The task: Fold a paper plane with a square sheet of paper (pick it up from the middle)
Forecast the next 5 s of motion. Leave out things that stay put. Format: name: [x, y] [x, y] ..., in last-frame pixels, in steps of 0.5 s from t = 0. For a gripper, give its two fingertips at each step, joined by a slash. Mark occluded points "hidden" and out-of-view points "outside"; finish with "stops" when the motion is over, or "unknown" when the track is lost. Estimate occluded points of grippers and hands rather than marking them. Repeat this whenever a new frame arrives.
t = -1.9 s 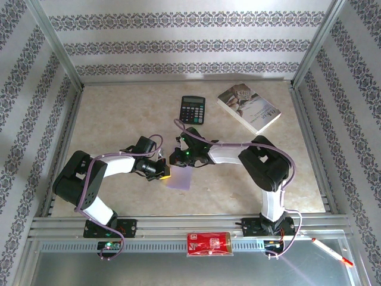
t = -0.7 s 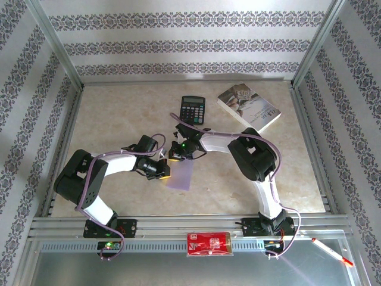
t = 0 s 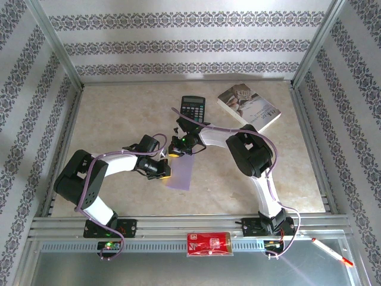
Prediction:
robot's left gripper: [169, 178]/[169, 178] [169, 178]/[169, 178] [169, 178]/[169, 178] [169, 178]/[169, 178] [169, 178]/[169, 178] [169, 176]/[172, 175] [171, 167]/[171, 167] [173, 166]/[173, 166] [172, 171]/[172, 171] [172, 179]/[172, 179] [172, 185]/[172, 185]
robot's right gripper: [171, 154]/[171, 154] [172, 147]/[172, 147] [182, 134]/[182, 134] [178, 138]/[178, 138] [172, 152]/[172, 152] stops

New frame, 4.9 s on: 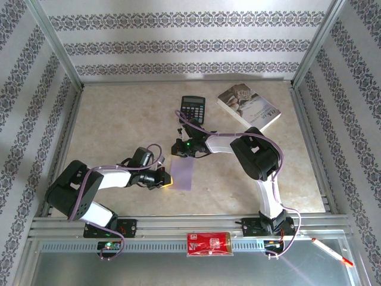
robot's left gripper: [172, 184]/[172, 184] [171, 189]/[171, 189] [166, 173]/[168, 172] [160, 170]/[165, 167] [176, 168]/[177, 168] [178, 170]/[178, 170] stops
robot's right gripper: [173, 153]/[173, 153] [173, 154]/[173, 154] [172, 155]/[172, 155] [177, 148]/[178, 148] [201, 169]/[206, 170] [198, 174]/[204, 174] [197, 173]/[204, 174] [193, 178]/[200, 180] [193, 185]/[199, 187] stops

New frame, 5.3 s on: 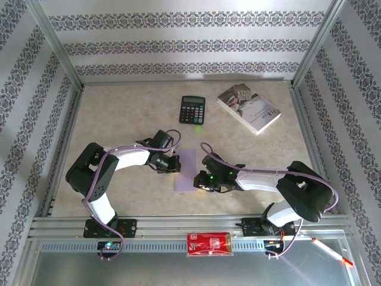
robot's right gripper: [194, 185]/[198, 187] [194, 185]/[197, 186] [193, 185]/[196, 186] [187, 180]/[191, 181] [193, 185]/[199, 187] [192, 186]/[199, 188] [193, 186]/[198, 188] [188, 182]/[193, 183] [193, 186]/[199, 187] stops

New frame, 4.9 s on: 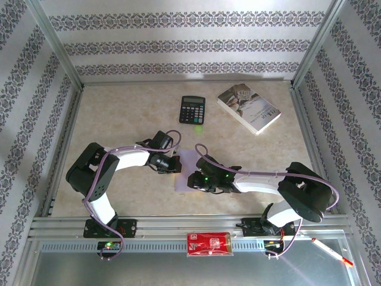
robot's left gripper: [181, 172]/[181, 172] [181, 173]/[182, 172] [180, 159]/[180, 159] [179, 162]/[179, 162] stops

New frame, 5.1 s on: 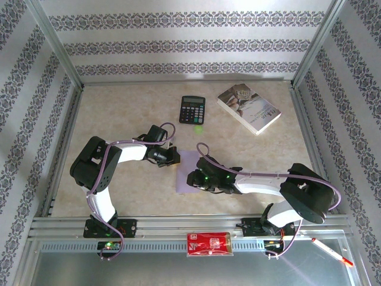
robot's right gripper: [189, 181]/[194, 183] [193, 187]/[200, 188] [193, 187]/[200, 189] [194, 187]/[199, 189] [194, 187]/[198, 188] [187, 179]/[191, 181] [188, 179]/[193, 181] [188, 178]/[194, 181] stops

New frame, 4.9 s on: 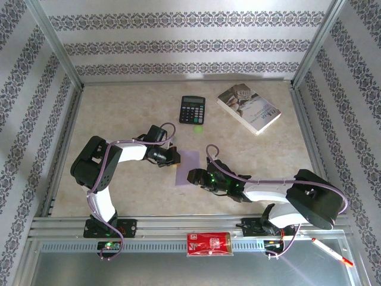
robot's right gripper: [188, 177]/[197, 181] [190, 177]/[197, 181] [195, 181]/[203, 185] [196, 188]/[204, 190] [195, 188]/[202, 190] [192, 187]/[199, 189] [192, 188]/[198, 190] [188, 186]/[194, 188] [187, 180]/[193, 182] [189, 183]/[198, 185] [192, 190]/[201, 191]

